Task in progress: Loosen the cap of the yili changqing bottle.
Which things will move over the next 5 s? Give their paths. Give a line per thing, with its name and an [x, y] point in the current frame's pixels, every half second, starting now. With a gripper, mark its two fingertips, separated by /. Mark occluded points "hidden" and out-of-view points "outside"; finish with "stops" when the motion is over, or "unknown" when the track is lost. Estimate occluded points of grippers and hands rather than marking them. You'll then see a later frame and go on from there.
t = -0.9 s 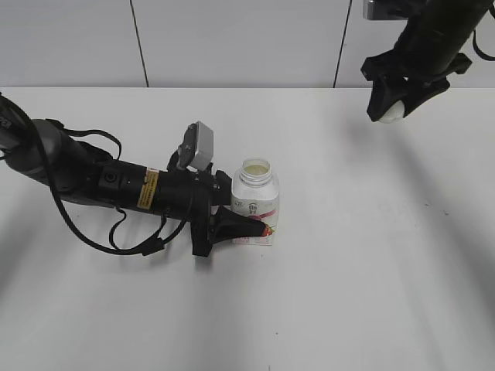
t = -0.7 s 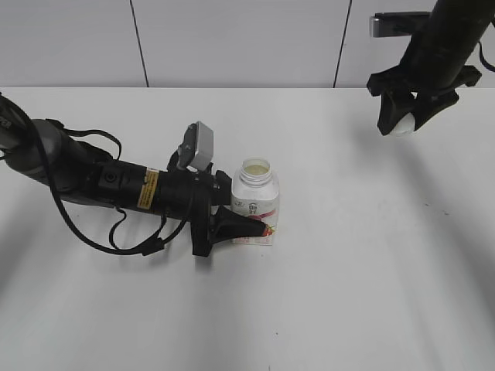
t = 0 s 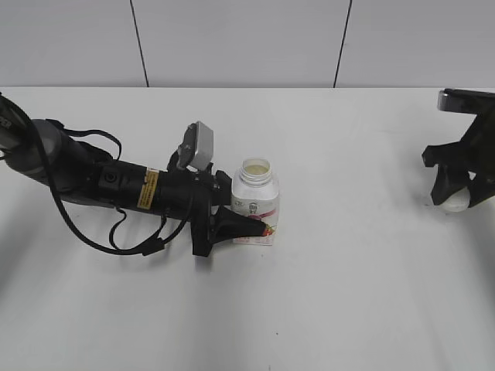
white bottle cap: [455, 199] [442, 206] [441, 204] [437, 207] [433, 212] [428, 217] stops
robot's left gripper: [261, 213]/[263, 232] [261, 213]/[263, 232] [261, 212]/[263, 232] [261, 212]/[263, 231] [261, 212]/[263, 231] [261, 212]/[263, 231] [261, 212]/[263, 232] [260, 217]/[261, 249] [264, 190]/[266, 222] [266, 133]/[271, 164] [217, 90]/[233, 120]
robot's right gripper: [437, 200]/[464, 201] [428, 208]/[454, 210] [425, 206]/[451, 209] [421, 210]/[446, 214] [420, 212]/[445, 216] [415, 211]/[450, 216] [418, 198]/[454, 203] [416, 191]/[452, 197] [415, 192]/[451, 199] [418, 167]/[455, 174] [423, 144]/[460, 151]

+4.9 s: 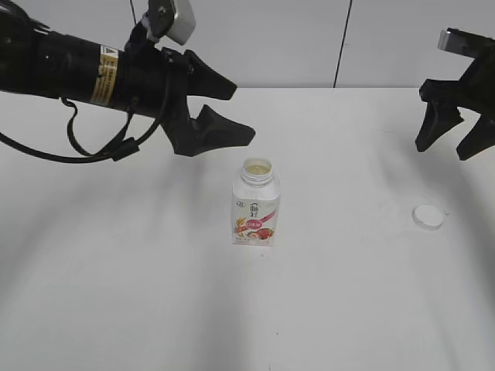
robot's left gripper: [238, 101]/[249, 133] [113, 26]/[147, 55] [63, 85]/[105, 94] [69, 106]/[112, 106] [13, 123]/[63, 127] outside outside stops
robot's right gripper: [422, 148]/[458, 155] [426, 140]/[463, 147] [427, 114]/[463, 120] [436, 94]/[474, 100] [488, 89]/outside outside outside stops

